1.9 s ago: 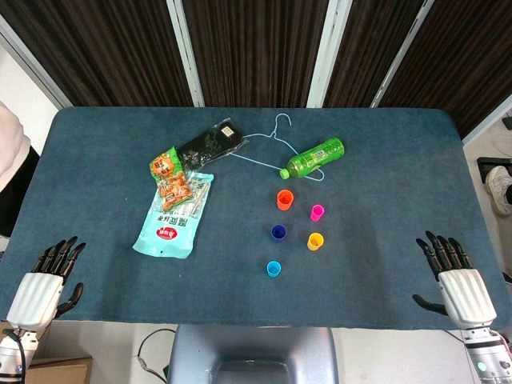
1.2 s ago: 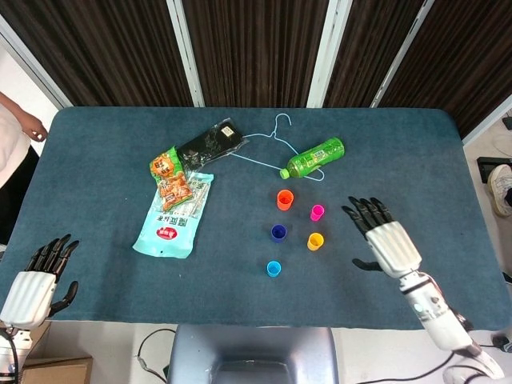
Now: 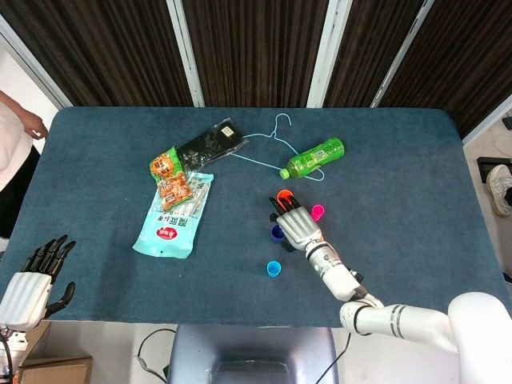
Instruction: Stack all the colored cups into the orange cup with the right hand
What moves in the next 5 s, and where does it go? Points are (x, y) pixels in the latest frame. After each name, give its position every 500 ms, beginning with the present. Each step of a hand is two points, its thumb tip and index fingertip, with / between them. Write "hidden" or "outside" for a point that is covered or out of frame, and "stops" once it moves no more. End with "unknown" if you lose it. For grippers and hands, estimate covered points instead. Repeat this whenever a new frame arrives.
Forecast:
dark blue cup: (278, 234) (278, 217) (291, 189) (288, 193) (286, 198) stops
yellow cup: (315, 242) hidden (315, 242) (315, 242) (315, 242) (315, 242) (315, 242) (314, 232) (291, 193) (284, 193) (288, 196)
left robot hand: (73, 283)/(75, 242) (74, 283)/(76, 242) (77, 283)/(80, 242) (76, 283)/(79, 242) (76, 283)/(79, 242) (82, 284)/(88, 244) (82, 284)/(87, 244) stops
right robot hand: (282, 242)/(271, 219) (279, 226)/(274, 206) (293, 198)/(291, 178) (290, 203)/(287, 182) (291, 217)/(282, 185) (318, 248)/(302, 219) (318, 248)/(308, 230) (315, 239)/(308, 222) (293, 202)/(289, 181) (284, 201)/(281, 181) (289, 208)/(284, 185)

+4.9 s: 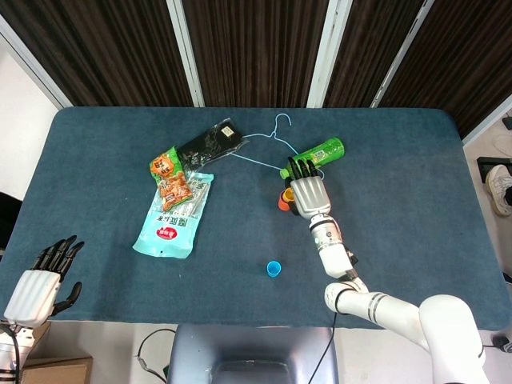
light blue cup: (274, 269) (274, 269) (274, 269) (274, 269) (274, 266) (274, 216) (282, 191) (285, 195) stops
right robot hand: (290, 203)/(287, 183) (284, 228)/(270, 194) (289, 269)/(268, 236) (280, 278)/(265, 256) (274, 274)/(265, 255) (273, 225)/(269, 206) (281, 200)/(278, 180) (286, 204)/(280, 176) (293, 208)/(285, 172) (308, 215)/(301, 187) (319, 221)/(313, 200)

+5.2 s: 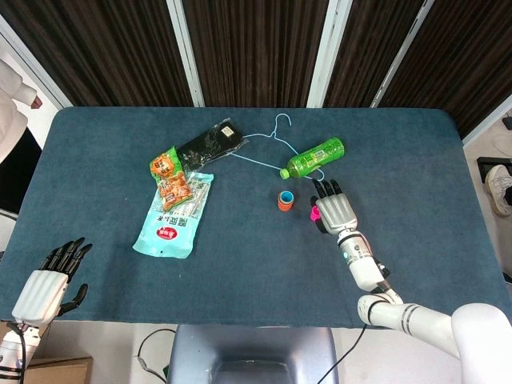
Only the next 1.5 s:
pink cup: (317, 213) (314, 209) (292, 192) (289, 194)
right robot hand: (317, 220)/(313, 202) (314, 215)/(312, 197) (293, 199)/(291, 180) (291, 203)/(288, 182)

